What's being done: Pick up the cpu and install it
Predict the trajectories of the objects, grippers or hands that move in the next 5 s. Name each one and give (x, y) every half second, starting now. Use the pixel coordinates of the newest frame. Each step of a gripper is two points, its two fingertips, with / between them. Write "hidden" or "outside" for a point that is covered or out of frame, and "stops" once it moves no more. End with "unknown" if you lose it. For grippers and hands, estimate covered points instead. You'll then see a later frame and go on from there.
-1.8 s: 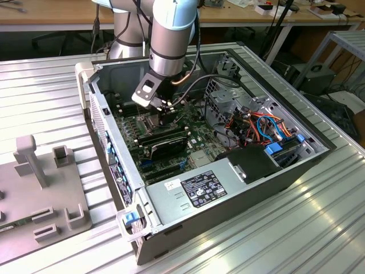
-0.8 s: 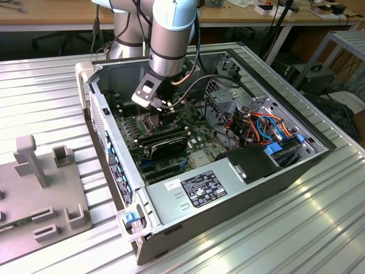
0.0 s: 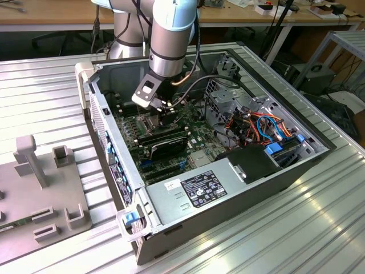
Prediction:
gripper: (161, 126)/(155, 115) (161, 126)/(155, 115) (162, 127)/(154, 114) (162, 126)/(154, 114) (162, 125)/(154, 112) (163, 123)/(155, 110) (163, 120)/(155, 107) (163, 120)/(155, 107) (163, 120)/(155, 107) (163, 120)/(155, 108) (161, 117)/(158, 112)

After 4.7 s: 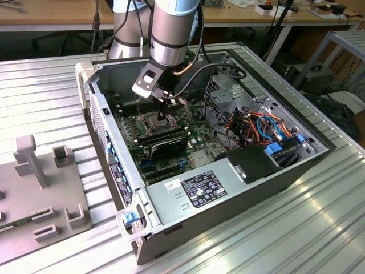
gripper: (162, 119)/(156, 109) (160, 115)/(159, 114) (159, 114)/(159, 114) (159, 116)/(159, 115) (159, 118)/(158, 118) stops

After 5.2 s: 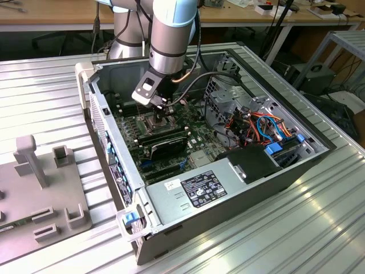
gripper: (158, 120)/(158, 120) (158, 120)/(158, 120) (158, 119)/(158, 119) (159, 115)/(159, 115) (160, 112)/(160, 112) (160, 111)/(160, 111) (160, 111)/(160, 111) (160, 108)/(160, 108) (160, 108)/(160, 108) (160, 108)/(160, 108) (161, 105)/(161, 105)

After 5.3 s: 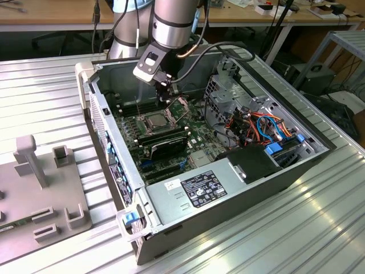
gripper: (161, 104)/(161, 104) (161, 103)/(161, 103) (162, 103)/(161, 103) (164, 103)/(163, 103) (169, 102)/(169, 102) (174, 101)/(174, 100) (179, 99)/(179, 99) (185, 98)/(185, 98) (192, 97)/(192, 97) stops

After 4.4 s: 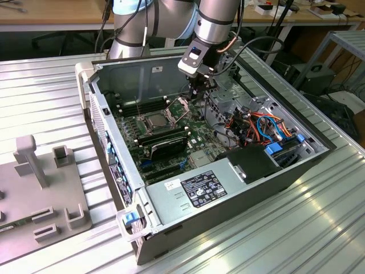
metal CPU socket retention frame: (177, 110) (177, 110) (177, 110) (177, 110) (177, 110) (176, 110) (174, 109) (169, 112) (159, 119) (157, 121) (157, 121)
gripper: (193, 97)/(193, 96) (193, 98)/(192, 98) (192, 100)/(192, 100) (191, 102)/(191, 102) (191, 103)/(191, 102) (189, 103)/(189, 103) (183, 104)/(183, 104) (177, 106)/(177, 105) (171, 107)/(170, 107) stops

